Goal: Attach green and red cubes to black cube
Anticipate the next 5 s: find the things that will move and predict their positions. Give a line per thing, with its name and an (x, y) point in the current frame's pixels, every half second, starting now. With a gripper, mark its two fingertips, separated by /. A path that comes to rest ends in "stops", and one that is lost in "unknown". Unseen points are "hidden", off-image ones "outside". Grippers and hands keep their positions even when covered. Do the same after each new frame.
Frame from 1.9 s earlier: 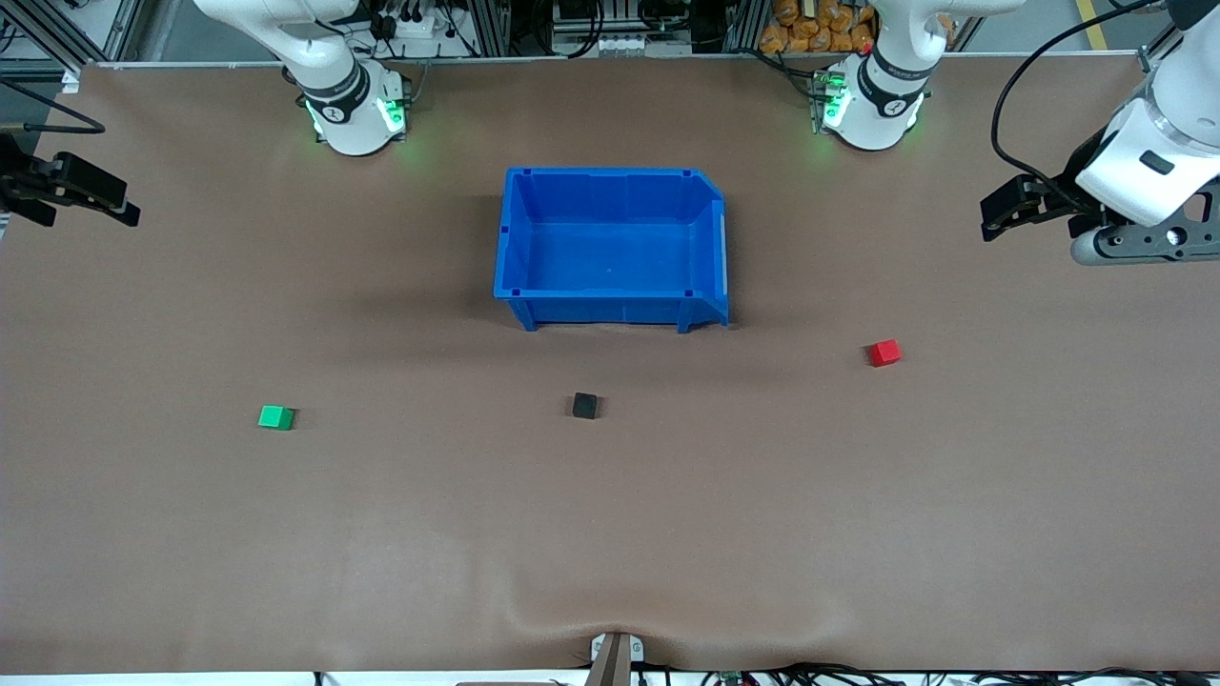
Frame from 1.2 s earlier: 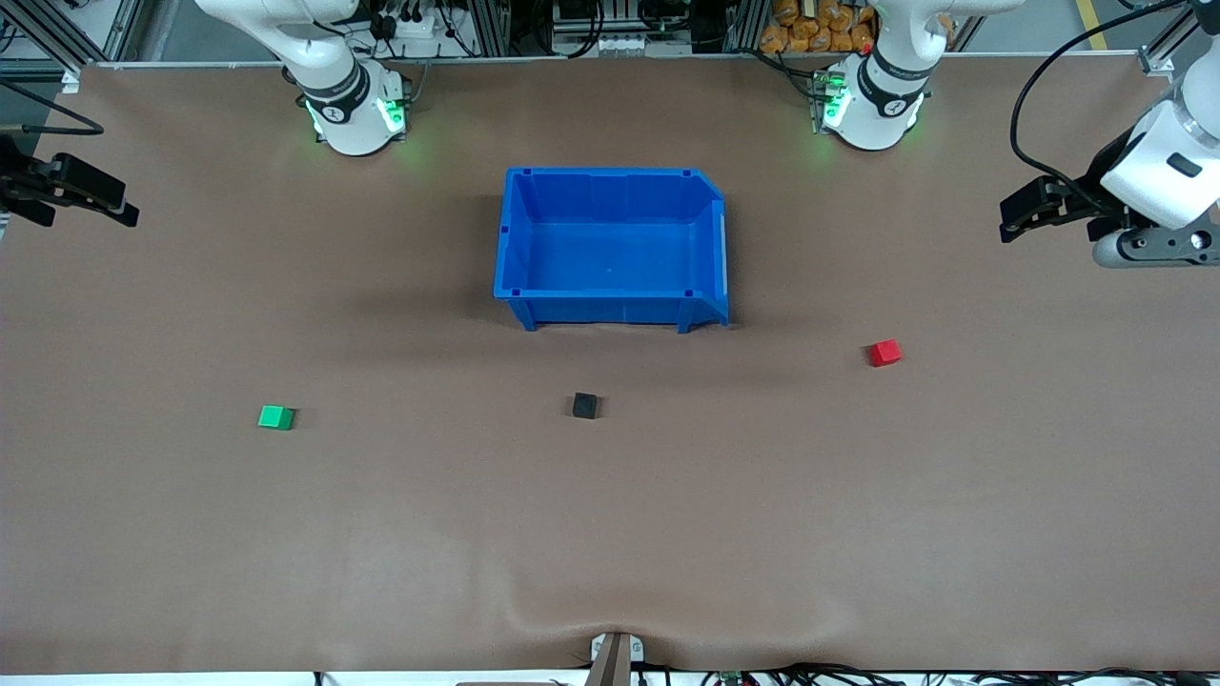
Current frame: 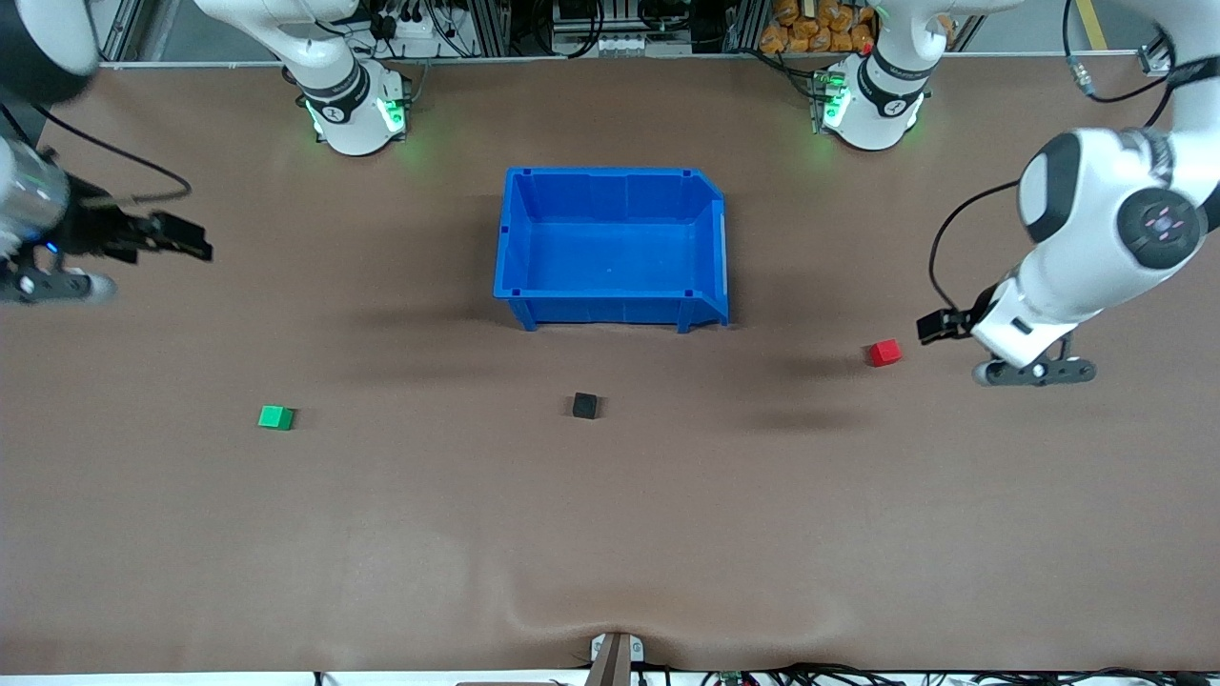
green cube: (276, 417) (276, 417) (276, 417) (276, 417) (276, 417) (276, 417) (274, 417) (275, 422) (299, 442) (353, 452) hidden
red cube: (884, 353) (884, 353) (884, 353) (884, 353) (884, 353) (884, 353) (875, 364) (837, 390) (786, 419) (725, 426) (691, 421)
robot's left gripper: (931, 344)/(993, 340) (898, 364)/(953, 362) (890, 365)/(939, 361) (891, 369)/(929, 359) (881, 367)/(913, 357) (884, 361)/(903, 354) (875, 373)/(892, 364) (845, 402)/(859, 388) (791, 432)/(802, 415) (728, 436)/(735, 417) (681, 427)/(686, 407)
robot's right gripper: (140, 256)/(208, 254) (208, 345)/(265, 346) (235, 380)/(285, 384) (245, 401)/(292, 404) (251, 406)/(298, 409) (252, 410)/(297, 413) (267, 413)/(289, 414) (264, 419)/(285, 415) (282, 447)/(300, 432) (354, 461)/(364, 440) (455, 449)/(460, 428)

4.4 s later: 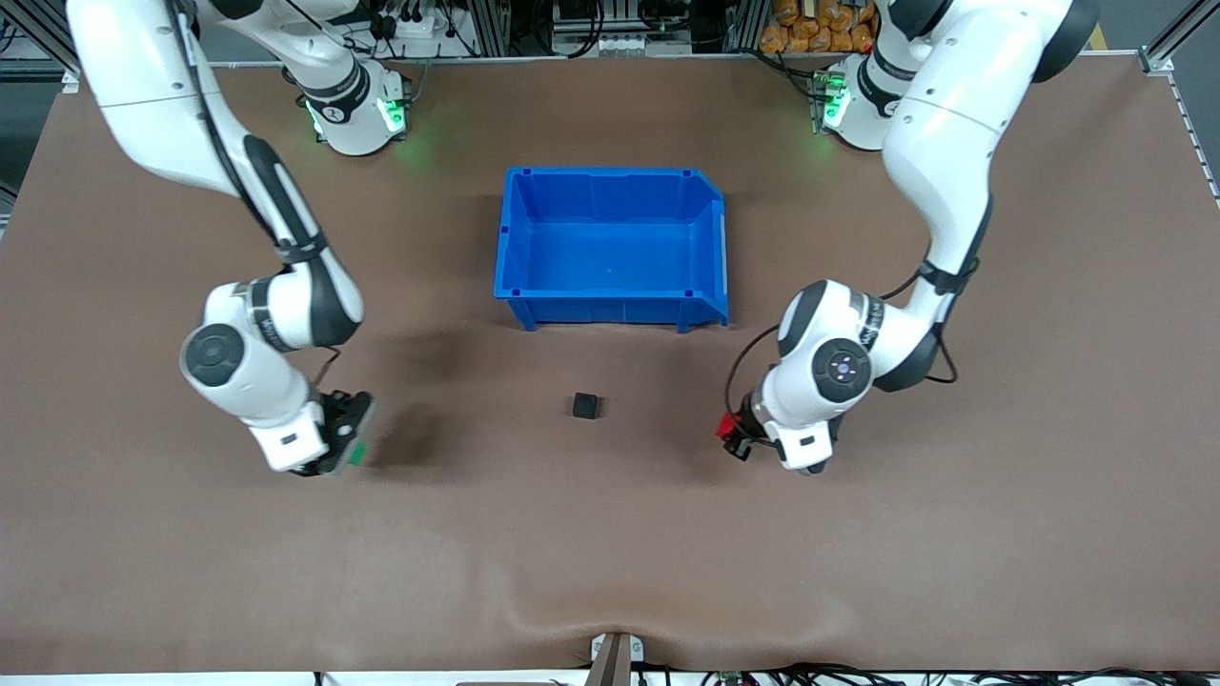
green cube: (353, 452) hidden hidden hidden hidden hidden hidden hidden (568, 406) stops
red cube: (730, 427) (696, 422) (662, 416) (633, 410) (620, 408) stops
robot's left gripper: (736, 437)/(744, 418) (687, 428)/(691, 408) (664, 425)/(666, 405) (639, 415)/(639, 395) (624, 416)/(623, 396) (617, 416)/(616, 396) (617, 416)/(616, 396) (618, 418)/(617, 393) (619, 431)/(620, 383) (636, 428)/(643, 376) (659, 424)/(668, 370)
robot's right gripper: (339, 462)/(350, 441) (443, 451)/(449, 430) (510, 419)/(513, 399) (533, 406)/(536, 385) (545, 411)/(548, 391) (561, 409)/(564, 389) (553, 425)/(560, 378) (524, 435)/(535, 385) (423, 463)/(447, 409) (265, 459)/(316, 414) (154, 388)/(223, 361)

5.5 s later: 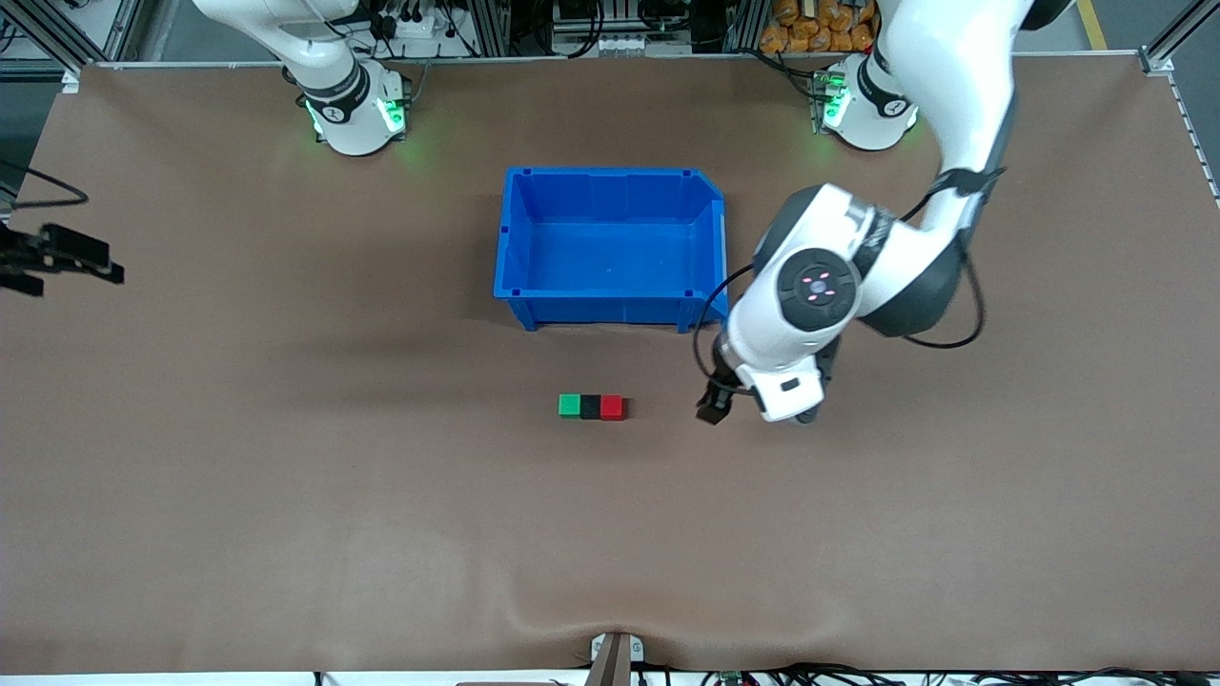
robot's left gripper: (711, 403)/(732, 347) (785, 359)/(826, 308) (903, 328)/(959, 287) (960, 314)/(1028, 286) (954, 289)/(1029, 265) (1009, 271)/(1094, 261) (1022, 206)/(1107, 198) stops
robot's right gripper: (47, 291)/(121, 279) (42, 227)/(117, 223) (63, 214)/(141, 214) (63, 216)/(141, 217) (64, 218)/(142, 218) (65, 218)/(143, 219) (67, 220)/(145, 220) (64, 233)/(142, 233) (66, 241)/(144, 241) stops

